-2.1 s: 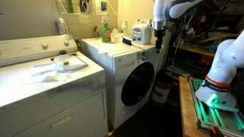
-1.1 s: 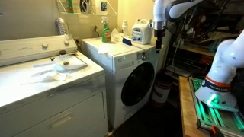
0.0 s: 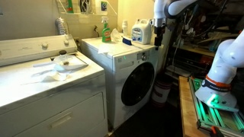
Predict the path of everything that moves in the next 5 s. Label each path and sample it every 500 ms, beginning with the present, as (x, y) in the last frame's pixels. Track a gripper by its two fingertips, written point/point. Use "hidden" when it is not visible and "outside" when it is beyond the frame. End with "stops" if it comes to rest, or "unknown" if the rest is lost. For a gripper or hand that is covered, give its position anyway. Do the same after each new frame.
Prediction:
gripper: (160, 46)/(157, 50) (161, 33)/(156, 35) (166, 20)/(159, 22) (165, 19)/(158, 20) (163, 16)/(157, 15) (159, 16)/(153, 15) (157, 17)/(151, 16) (154, 19)/(149, 18) (153, 19)/(148, 19) (152, 20)/(149, 19) (152, 17)/(150, 17)

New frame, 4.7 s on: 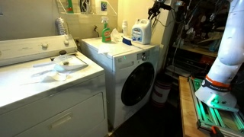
clear plastic measuring cup: (150, 21) (148, 16) (143, 15) (131, 24) (121, 32) (115, 36) (113, 40) (112, 43) (112, 45) stops
gripper: (152, 19)/(149, 19) (153, 13)/(150, 13) (145, 13)/(143, 12) (133, 22)/(131, 22) (123, 30)/(121, 30) (117, 34)/(114, 35) (114, 38)/(112, 38) (113, 41)/(110, 42) (112, 43)/(109, 43) (115, 40)/(109, 41) (125, 33)/(117, 34)

